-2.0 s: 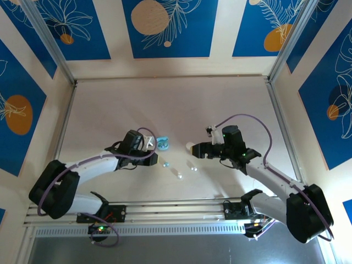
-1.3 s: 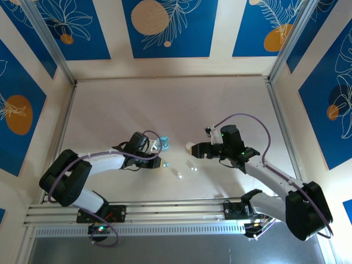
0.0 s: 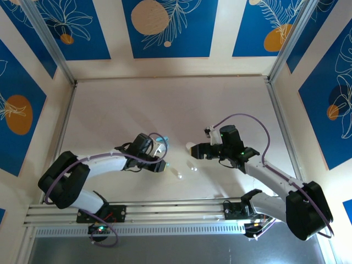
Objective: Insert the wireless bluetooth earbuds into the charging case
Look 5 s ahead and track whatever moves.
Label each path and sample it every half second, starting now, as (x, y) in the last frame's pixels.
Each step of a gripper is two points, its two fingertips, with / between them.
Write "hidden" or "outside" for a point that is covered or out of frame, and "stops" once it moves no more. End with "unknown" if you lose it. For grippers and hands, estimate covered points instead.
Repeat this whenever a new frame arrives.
blue earbud: (166, 164) (166, 164) hidden hidden hidden hidden hidden hidden hidden (169, 155) (163, 143)
robot's left gripper: (161, 166)/(165, 167) (161, 165)/(165, 167) (162, 165)/(166, 168) (162, 165)/(166, 167) (164, 165)/(167, 167) (164, 165)/(167, 167) (164, 165)/(166, 166) (166, 161)/(167, 162) (166, 158)/(168, 159) (166, 153)/(168, 153) (161, 142)/(161, 142)
robot's right gripper: (190, 151)/(198, 149) (190, 151)/(198, 149) (190, 151)/(198, 149) (190, 151)/(198, 149) (190, 151)/(198, 149) (190, 151)/(198, 150) (190, 151)/(198, 150) (189, 151)/(197, 150) (184, 149)/(191, 150) (184, 153)/(192, 148) (177, 164)/(183, 150)

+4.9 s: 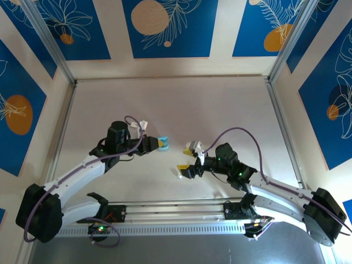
blue earbud: (163, 144) (163, 143) (163, 142) (163, 142) (163, 142) (163, 142) (163, 142) (165, 143) (174, 144) (184, 142) (181, 142)
robot's left gripper: (161, 144)/(162, 144) (161, 143)/(161, 142) (161, 142)/(161, 141) (160, 142)/(160, 141) (161, 142)/(161, 142) (161, 142)/(161, 141) (160, 142)/(160, 141) (156, 145)/(157, 137) (139, 140)/(148, 134) (136, 137)/(146, 133) (125, 135)/(138, 135)
robot's right gripper: (178, 165)/(184, 152) (172, 160)/(177, 147) (168, 151)/(172, 141) (166, 146)/(169, 138) (164, 145)/(166, 139) (164, 145)/(165, 141) (164, 143)/(165, 142) (165, 145)/(166, 144) (178, 145)/(179, 144) (189, 142)/(189, 141) (179, 142)/(180, 142)

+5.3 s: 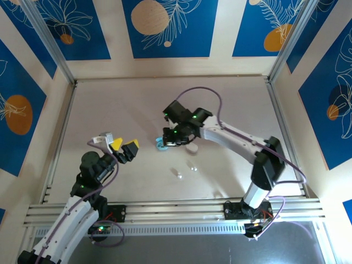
robot's right gripper: (167, 144)/(167, 144) (159, 147)/(160, 147) (159, 145)/(159, 145) stops

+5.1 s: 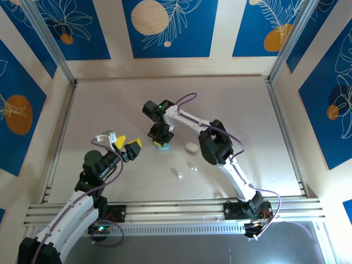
robot's left gripper: (125, 136)/(139, 139) (125, 136)/(139, 139) (125, 136)/(138, 139) (125, 136)/(138, 139) (125, 136)/(138, 139) (125, 137)/(138, 140) (127, 139)/(140, 141) (135, 136)/(149, 140) (141, 148)/(154, 149) (146, 155)/(153, 155) (151, 156)/(153, 155)
robot's right gripper: (160, 144)/(160, 144) (159, 144)/(160, 145) (159, 144)/(161, 145) (158, 143)/(162, 145) (157, 143)/(163, 146) (154, 138)/(169, 144) (167, 143)/(184, 149) (181, 145)/(200, 149) (185, 135)/(200, 139) (178, 134)/(191, 137) (171, 125)/(181, 127)

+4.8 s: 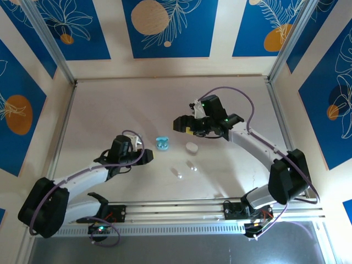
robot's left gripper: (149, 155)/(154, 155) (152, 157)/(152, 157) (154, 159)/(154, 159) (158, 155)/(158, 155) (159, 154)/(159, 154) (160, 153)/(160, 153) (160, 153)/(160, 153) (156, 149)/(157, 148) (140, 147)/(153, 146) (152, 157)/(165, 159) (157, 153)/(172, 155)
robot's right gripper: (173, 128)/(185, 131) (165, 121)/(171, 122) (161, 126)/(163, 126) (162, 129)/(163, 129) (162, 132)/(162, 132) (163, 136)/(163, 136) (163, 140)/(164, 140) (166, 140)/(168, 140) (176, 147)/(184, 147) (185, 153)/(199, 152) (189, 150)/(204, 149)

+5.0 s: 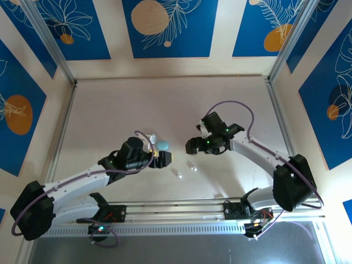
robot's right gripper: (189, 150)/(204, 150) (188, 146)/(202, 144) (184, 147)/(199, 143) (182, 148)/(196, 144) (180, 151)/(193, 148) (182, 150)/(194, 146) (183, 147)/(193, 144) (183, 149)/(193, 147) stops

